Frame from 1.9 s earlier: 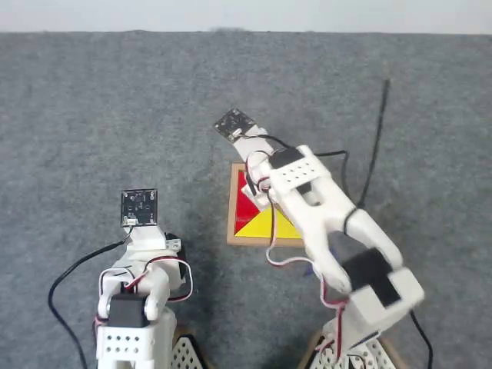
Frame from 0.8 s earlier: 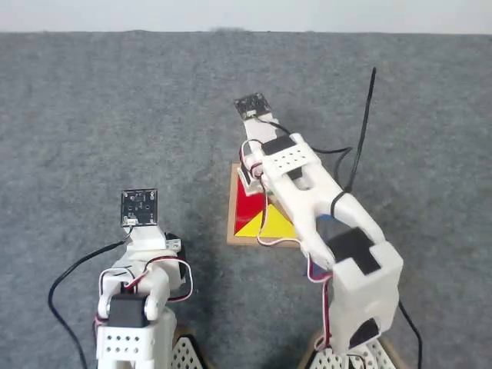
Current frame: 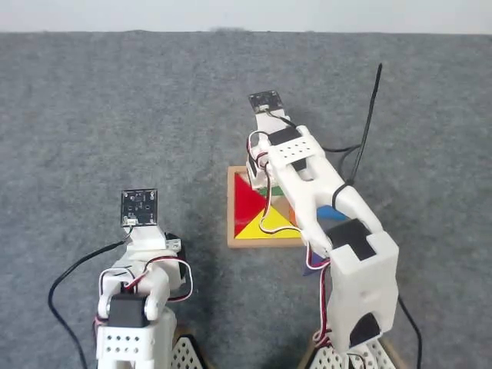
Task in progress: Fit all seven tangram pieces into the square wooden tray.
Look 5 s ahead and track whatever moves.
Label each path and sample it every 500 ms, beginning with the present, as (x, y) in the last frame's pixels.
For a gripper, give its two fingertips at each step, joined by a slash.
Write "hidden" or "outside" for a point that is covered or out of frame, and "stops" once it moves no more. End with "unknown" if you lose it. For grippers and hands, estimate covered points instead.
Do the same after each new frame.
right gripper: (263, 187)/(284, 181) (264, 174)/(284, 165) (263, 193)/(278, 177) (263, 195)/(277, 177) (263, 195)/(277, 177) (261, 192)/(279, 175) (261, 193)/(280, 177) (282, 198)/(300, 184) (319, 218)/(338, 208) (325, 218)/(347, 215) (324, 213)/(345, 216)

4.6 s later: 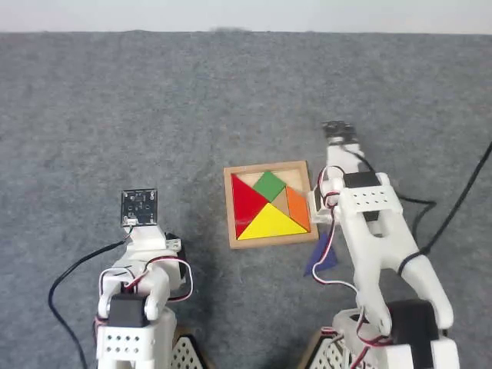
small blue triangle: hidden hidden (330, 213) (330, 213) (330, 213) (332, 211) (336, 204) (339, 197) (309, 185) (271, 172) hidden
right gripper: (325, 218)/(347, 215) (323, 212)/(345, 216) (322, 206)/(342, 216) (324, 201)/(344, 214) (326, 199)/(345, 212) (327, 199)/(344, 211) (330, 194)/(348, 203) (333, 190)/(352, 195) (302, 182)/(319, 180) (262, 174)/(278, 164) (255, 178)/(266, 165)

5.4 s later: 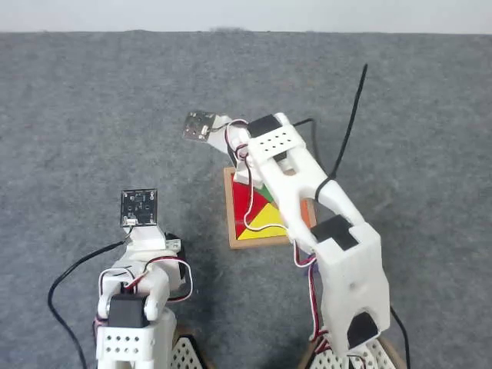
purple triangle: (321, 258) (321, 258) (321, 258) (321, 258) (321, 258) (325, 257) (332, 257) (335, 258) (335, 260) stops
right gripper: (250, 182)/(256, 167) (248, 185)/(250, 169) (248, 186)/(248, 168) (286, 170)/(293, 155) (307, 181)/(320, 168) (316, 233)/(333, 227) (327, 242)/(347, 242) (333, 243)/(353, 245) (331, 247)/(351, 247) (324, 254)/(344, 254) (329, 254)/(344, 255)

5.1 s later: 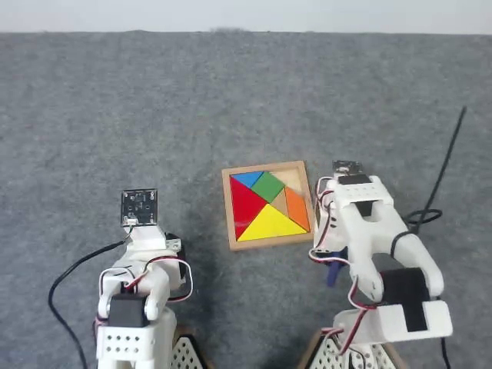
purple triangle: (336, 264) hidden hidden hidden hidden hidden (286, 176) stops
right gripper: (331, 253)/(344, 255) (311, 225)/(323, 221) (292, 197)/(301, 186) (279, 182)/(286, 167) (278, 185)/(284, 168) (279, 181)/(285, 163) (280, 173)/(286, 159) (278, 171)/(286, 160) (280, 171)/(287, 161) (289, 168)/(295, 159) (289, 158)/(296, 151)

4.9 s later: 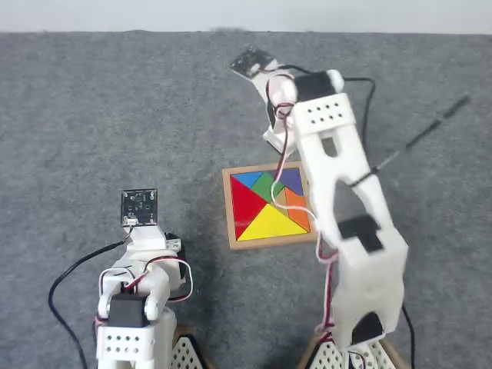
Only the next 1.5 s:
right gripper: (285, 151)/(292, 144) (315, 205)/(321, 200) (349, 257)/(355, 254) (357, 257)/(364, 255)

